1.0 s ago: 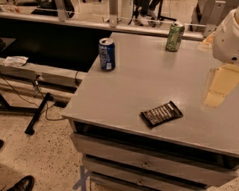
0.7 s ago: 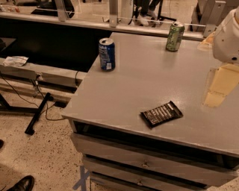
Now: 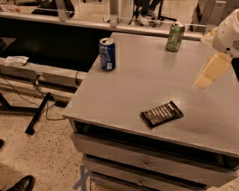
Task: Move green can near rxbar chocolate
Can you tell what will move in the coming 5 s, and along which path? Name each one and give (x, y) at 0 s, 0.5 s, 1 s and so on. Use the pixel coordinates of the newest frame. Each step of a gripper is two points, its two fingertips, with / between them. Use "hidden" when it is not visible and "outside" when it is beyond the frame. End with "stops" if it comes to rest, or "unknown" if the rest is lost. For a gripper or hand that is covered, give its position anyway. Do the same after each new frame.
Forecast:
green can: (175, 36) (175, 36) (175, 36) (175, 36) (175, 36) (175, 36) (175, 36) (174, 36) (171, 34) (171, 45) (170, 56)
robot gripper with yellow fingers: (197, 88)/(202, 40) (191, 76)/(202, 33) (182, 67)/(201, 31) (173, 58)/(197, 30) (167, 47)/(190, 28) (165, 41)/(184, 27) (164, 36)/(179, 26) (167, 33)/(177, 27) (165, 32)/(174, 26) (164, 44)/(174, 35) (164, 56)/(173, 46)

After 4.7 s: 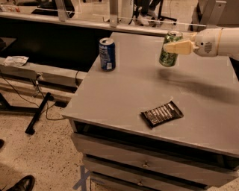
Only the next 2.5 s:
green can: (171, 48) (170, 60) (168, 71) (168, 77) (170, 84) (170, 84)
robot gripper with yellow fingers: (164, 47)/(173, 38) (164, 60)/(173, 49) (163, 72)/(172, 60) (163, 79)/(171, 66) (165, 86)/(173, 71) (171, 98)/(175, 69)

